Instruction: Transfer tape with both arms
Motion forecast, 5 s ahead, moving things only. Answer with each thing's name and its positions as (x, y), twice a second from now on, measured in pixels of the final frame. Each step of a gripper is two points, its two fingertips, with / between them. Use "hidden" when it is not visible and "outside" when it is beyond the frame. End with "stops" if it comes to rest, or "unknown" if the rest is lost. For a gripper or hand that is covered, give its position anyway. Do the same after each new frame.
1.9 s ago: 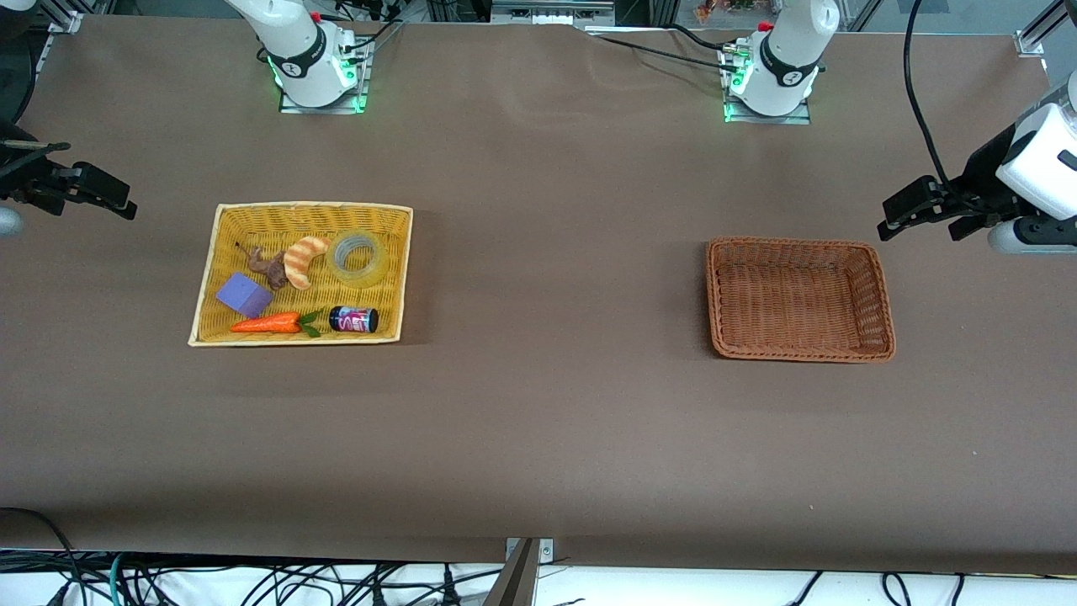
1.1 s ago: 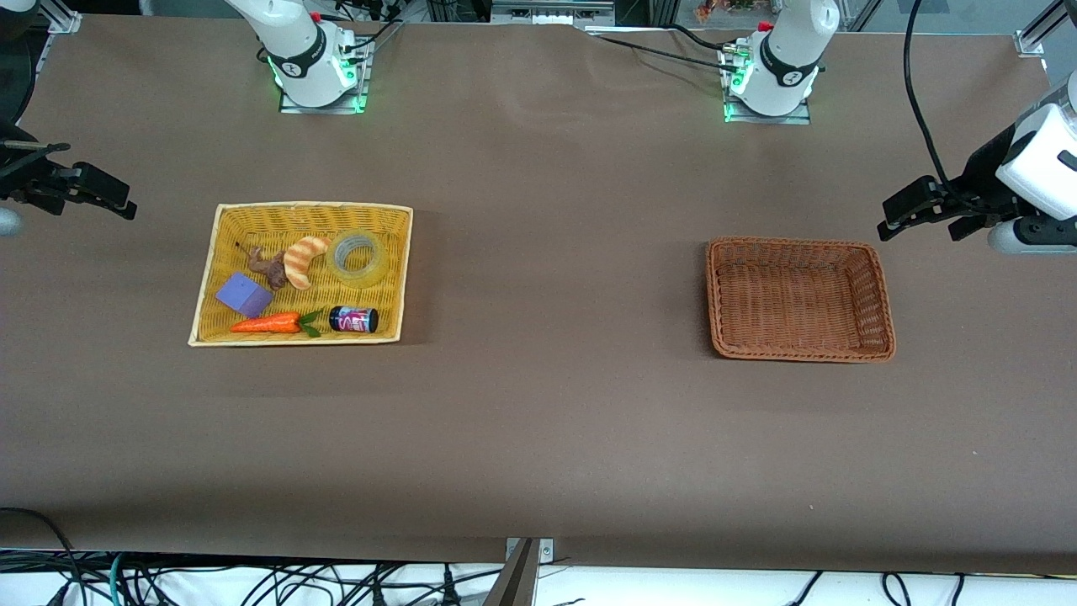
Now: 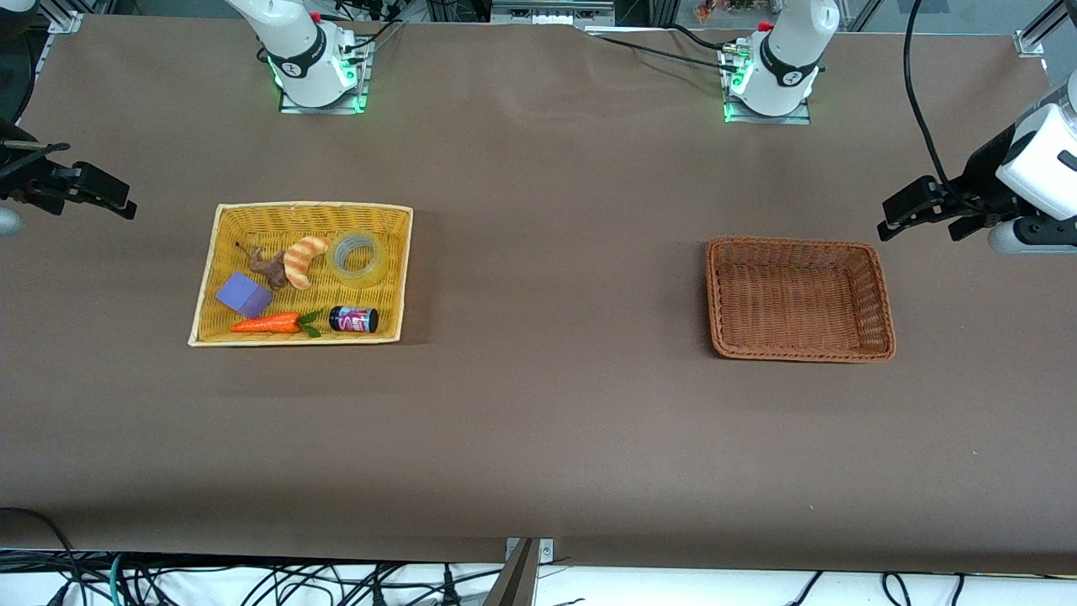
yellow tape roll: (357, 258) (357, 258) (357, 258) (357, 258) (357, 258) (357, 258) (357, 258) hidden hidden hidden (562, 263)
robot's left gripper: (882, 234)/(948, 234) (882, 234)/(948, 234) (882, 234)/(948, 234) (882, 234)/(948, 234) (882, 235)/(947, 235) (882, 235)/(947, 235) (881, 235)/(947, 235) (881, 235)/(947, 235) (880, 235)/(945, 235) (878, 272)/(938, 269) (778, 319)/(830, 315)
robot's right gripper: (65, 208)/(131, 213) (87, 200)/(151, 203) (203, 226)/(263, 229) (308, 257)/(353, 277) (354, 256)/(389, 281) (367, 264)/(386, 277) (369, 268)/(377, 274) (424, 256)/(434, 263) (560, 266)/(567, 273) (568, 269)/(592, 289) (470, 257)/(514, 284)

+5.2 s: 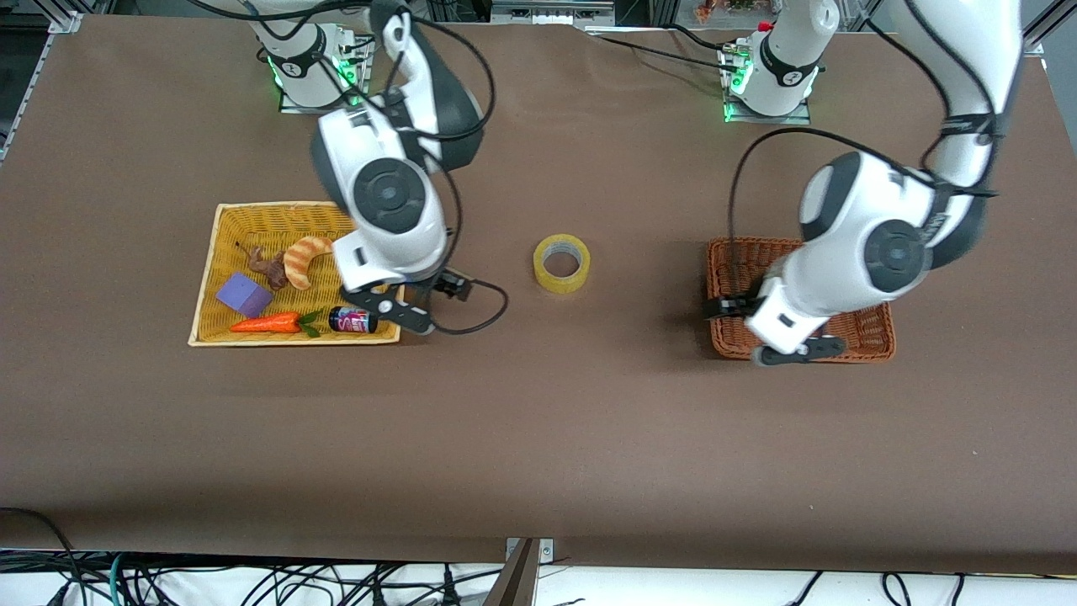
yellow tape roll: (562, 263) (562, 263) (562, 263) (562, 263) (562, 263) (562, 263) (575, 278) (677, 289) (728, 298) (779, 308) (788, 310)
robot's left gripper: (711, 313)/(760, 307) (596, 299)/(642, 290) (564, 280)/(608, 276) (563, 260)/(606, 258) (563, 261)/(603, 260) (576, 268)/(597, 267) (590, 277)/(600, 276) (715, 296)/(726, 299) (817, 311)/(828, 316) (812, 320)/(822, 325) (801, 324)/(811, 329)
robot's right gripper: (402, 269)/(452, 292) (246, 274)/(304, 286) (124, 227)/(186, 231) (127, 189)/(191, 193) (101, 193)/(165, 195) stops

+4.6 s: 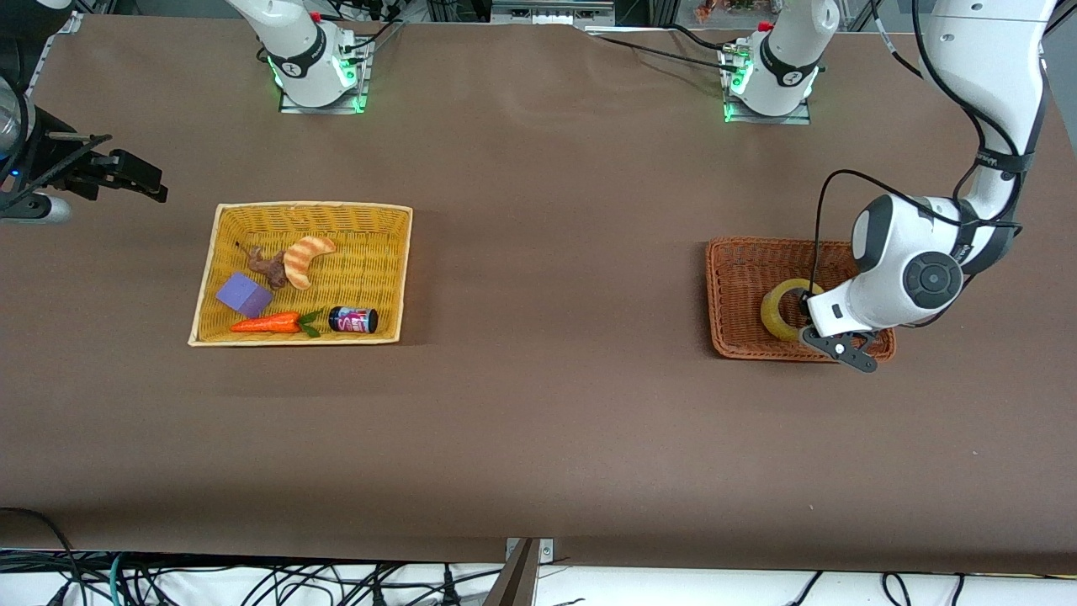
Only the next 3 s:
robot's left gripper: (810, 321)/(820, 326) (802, 324)/(811, 329) (806, 309)/(844, 325) (872, 269)/(933, 270) (893, 181)/(960, 180) (866, 221)/(929, 221) (873, 224)/(936, 223)

